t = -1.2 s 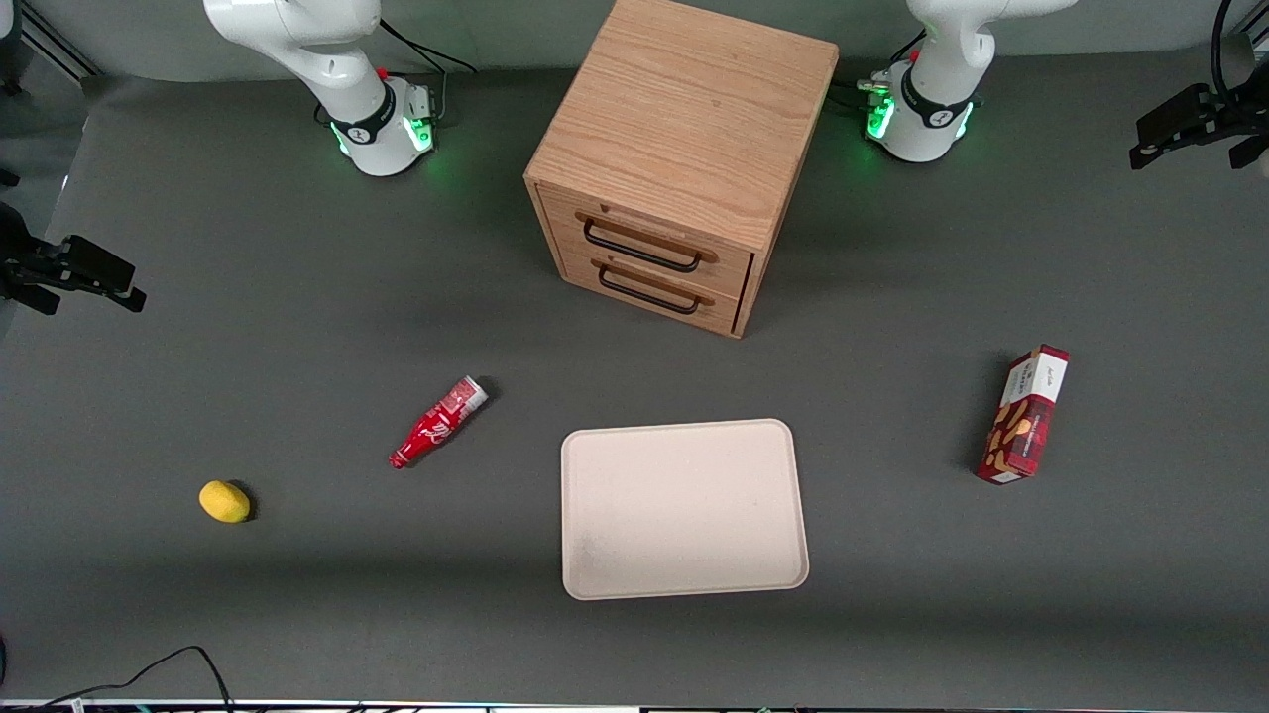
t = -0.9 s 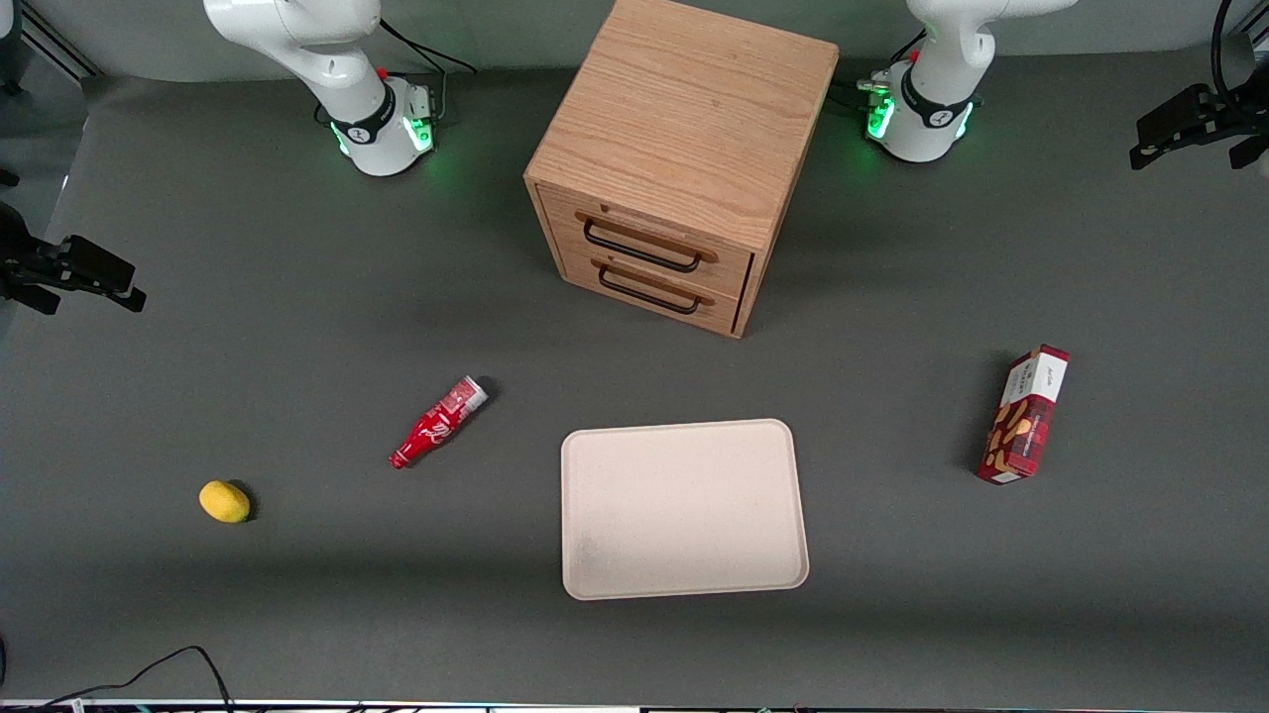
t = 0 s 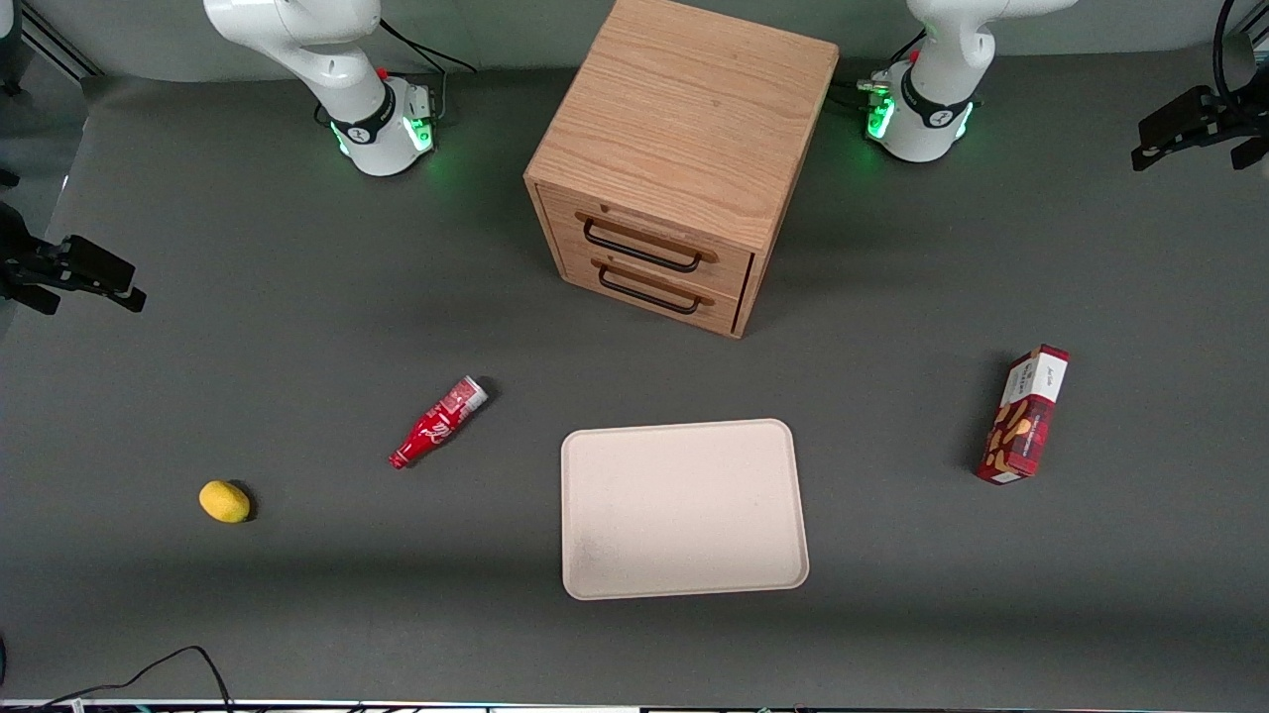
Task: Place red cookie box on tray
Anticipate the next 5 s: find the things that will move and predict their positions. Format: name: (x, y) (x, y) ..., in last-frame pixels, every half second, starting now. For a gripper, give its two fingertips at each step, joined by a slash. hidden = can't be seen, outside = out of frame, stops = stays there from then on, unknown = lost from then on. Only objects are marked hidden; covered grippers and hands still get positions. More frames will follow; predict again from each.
red cookie box: (1023, 414) (1023, 414) (1023, 414) (1023, 414) (1023, 414) (1023, 414) (1020, 412) (1043, 414) (1085, 378) (998, 359) (865, 412)
gripper: (1137, 164)/(1230, 162) (1195, 195)/outside (1077, 338)/(1139, 365) (1023, 370)/(1078, 395) (999, 390)/(1051, 414) (998, 395)/(1041, 414) (1011, 402)/(1027, 410) (1030, 405)/(1045, 412) (1096, 374)/(1114, 380) (983, 338)/(1003, 340) (830, 410)/(849, 409)

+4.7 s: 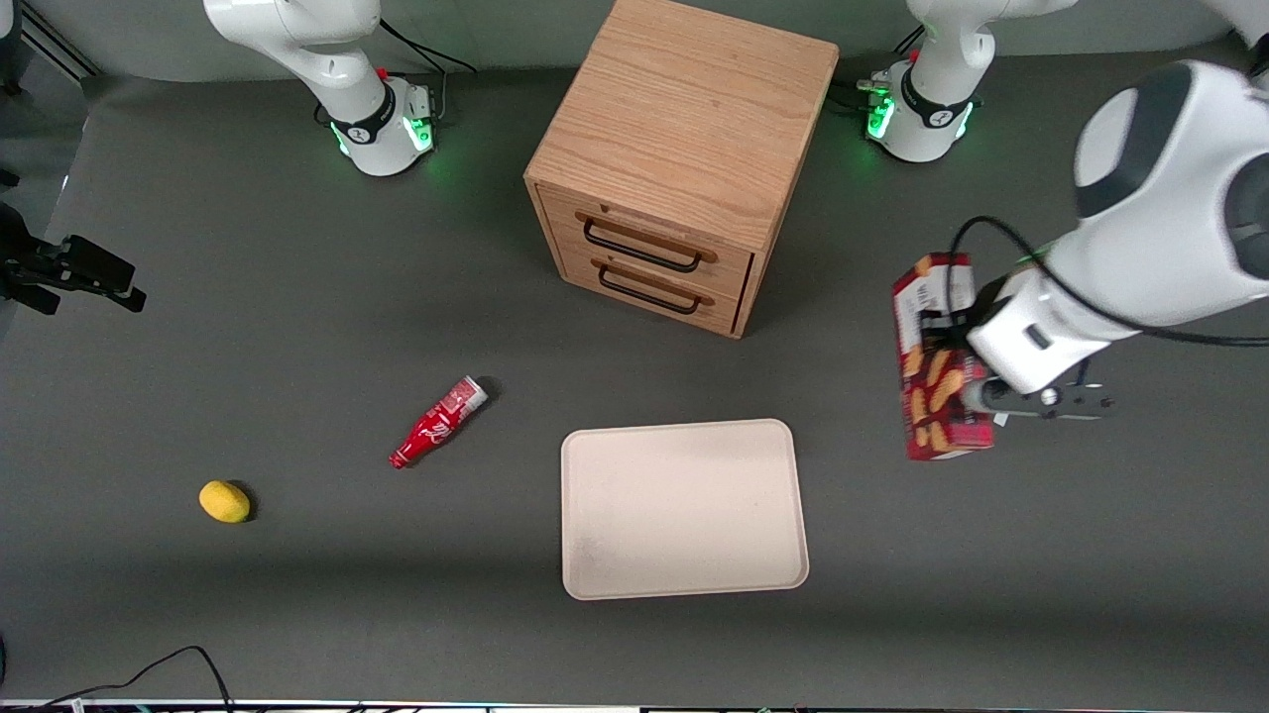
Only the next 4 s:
red cookie box: (942, 356) (822, 443) (801, 472) (788, 488) stops
gripper: (925, 348)/(945, 349) (807, 433)/(824, 432) (772, 472)/(788, 471) (776, 479)/(792, 478) (762, 482)/(807, 479) (779, 473)/(840, 465) (941, 365)/(1021, 353) (1105, 218)/(1195, 213) (1111, 196)/(1198, 191)

